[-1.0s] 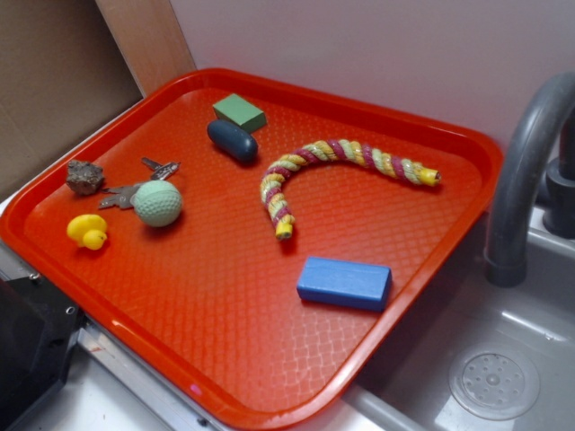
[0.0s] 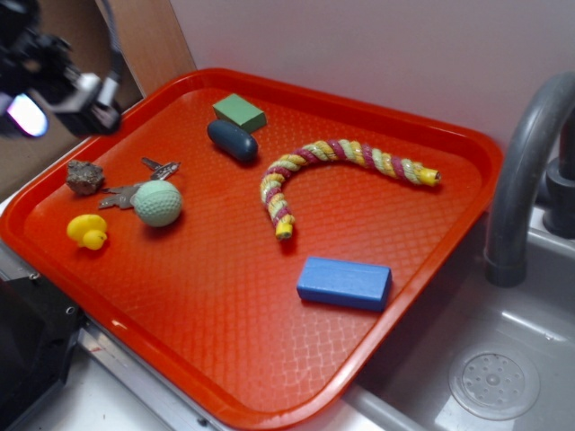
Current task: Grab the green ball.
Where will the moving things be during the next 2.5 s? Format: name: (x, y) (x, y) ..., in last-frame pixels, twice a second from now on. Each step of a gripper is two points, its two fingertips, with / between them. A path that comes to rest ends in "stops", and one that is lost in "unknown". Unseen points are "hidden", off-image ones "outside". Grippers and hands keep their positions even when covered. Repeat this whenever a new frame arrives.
green ball: (158, 204) (158, 204) (161, 204) (137, 182) (79, 59) hidden
robot's right gripper: (45, 124)/(106, 119) (115, 165)/(174, 155) (155, 214)/(206, 203) (148, 204)/(189, 205) (104, 76)/(128, 94) outside

